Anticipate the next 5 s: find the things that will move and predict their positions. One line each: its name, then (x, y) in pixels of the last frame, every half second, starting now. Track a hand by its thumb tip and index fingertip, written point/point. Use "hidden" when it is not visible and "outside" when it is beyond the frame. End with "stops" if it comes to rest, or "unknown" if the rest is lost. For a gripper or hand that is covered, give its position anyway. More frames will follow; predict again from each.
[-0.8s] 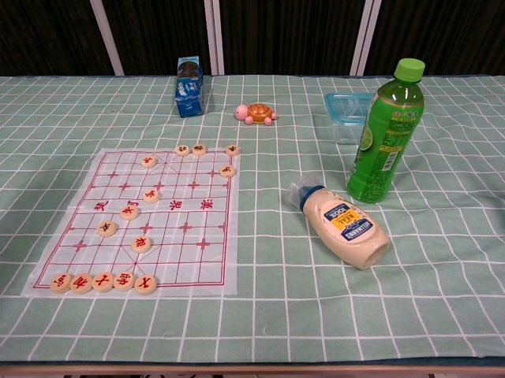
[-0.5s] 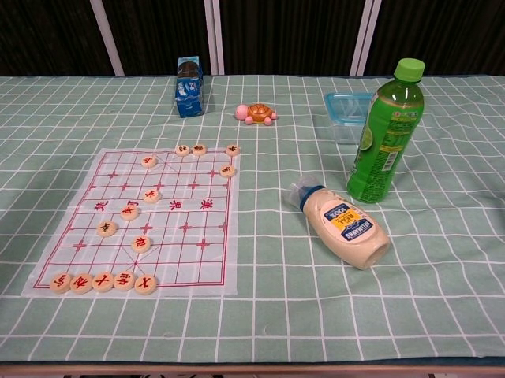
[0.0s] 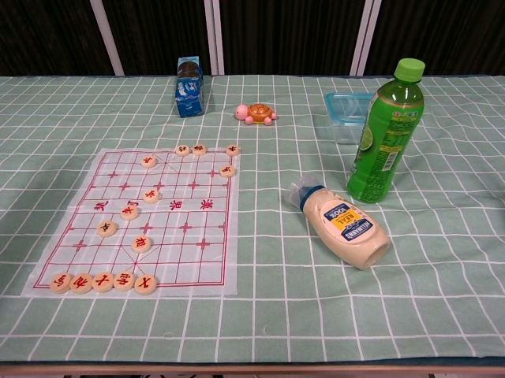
round wooden chess piece with red character: (148, 161) (148, 161) (148, 161) (148, 161) (148, 161) (148, 161) (148, 161) (148, 161) (148, 160) (148, 155) (149, 149)
robot hand with orange fingertips: outside outside (63, 122)/(80, 90) (98, 134)/(110, 110) (129, 153)/(136, 134) (139, 163)/(145, 145) (145, 164)/(151, 150) (148, 167)/(153, 153) (148, 167)/(154, 155) (149, 161)/(154, 150) (149, 154)/(154, 143)

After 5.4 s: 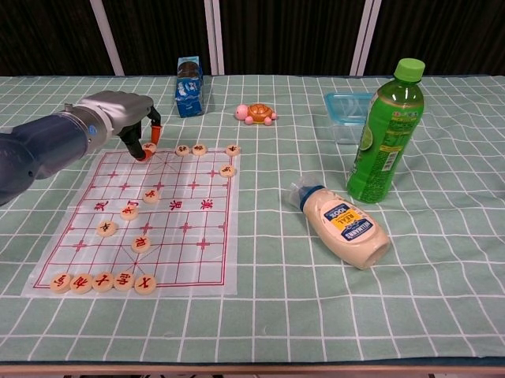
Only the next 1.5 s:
robot hand with orange fingertips: (150, 154)/(155, 143) (152, 156)/(156, 145) (156, 154)/(160, 140) (154, 150)/(162, 126)

